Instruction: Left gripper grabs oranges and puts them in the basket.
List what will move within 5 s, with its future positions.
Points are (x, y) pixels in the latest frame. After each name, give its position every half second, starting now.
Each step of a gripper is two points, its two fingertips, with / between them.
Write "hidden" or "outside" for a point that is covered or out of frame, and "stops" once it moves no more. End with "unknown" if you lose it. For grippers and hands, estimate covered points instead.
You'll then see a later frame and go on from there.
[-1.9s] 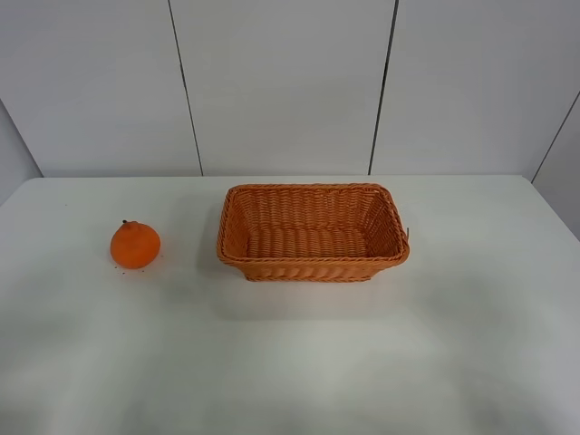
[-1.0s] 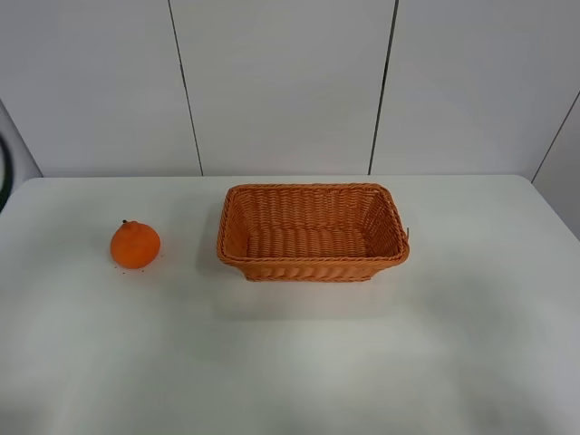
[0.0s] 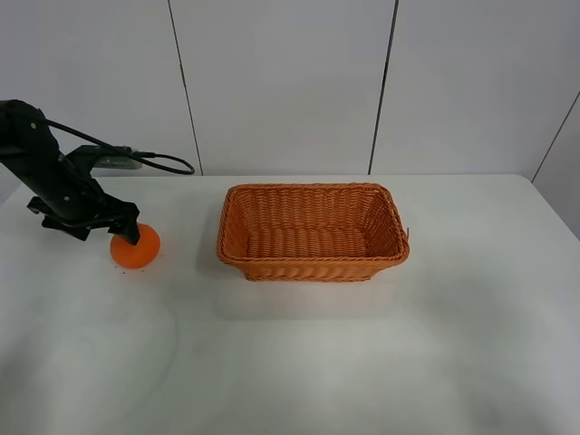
orange: (135, 245) (133, 245) (131, 246) (125, 234) (106, 200) (143, 181) (236, 186) (279, 193) (289, 201) (299, 209) (303, 217)
left gripper: (134, 244)/(84, 240) (149, 247)/(99, 241) (156, 249)/(109, 241) (133, 233)/(112, 225) (114, 199)/(92, 189) (149, 179)/(129, 170) (242, 185)/(225, 176) (287, 194)/(271, 184) (299, 204)/(282, 193) (312, 214)/(293, 203) (319, 219)/(289, 205)

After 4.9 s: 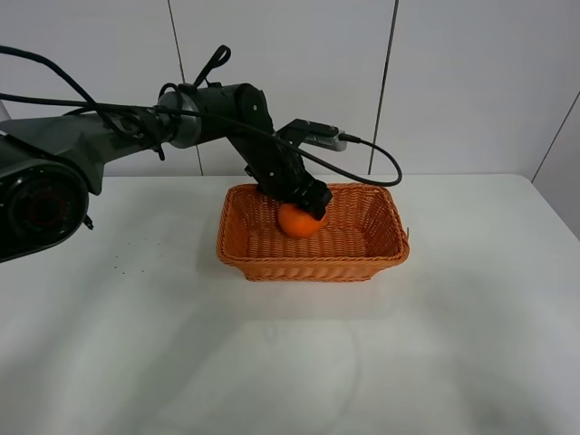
orange: (302, 215) (308, 230) stops
left gripper: (320, 219)/(290, 206) (316, 218)/(281, 201) (257, 158)/(216, 145) (149, 105)/(99, 102) (80, 76)/(27, 75) (53, 67)/(0, 65) outside outside outside outside outside

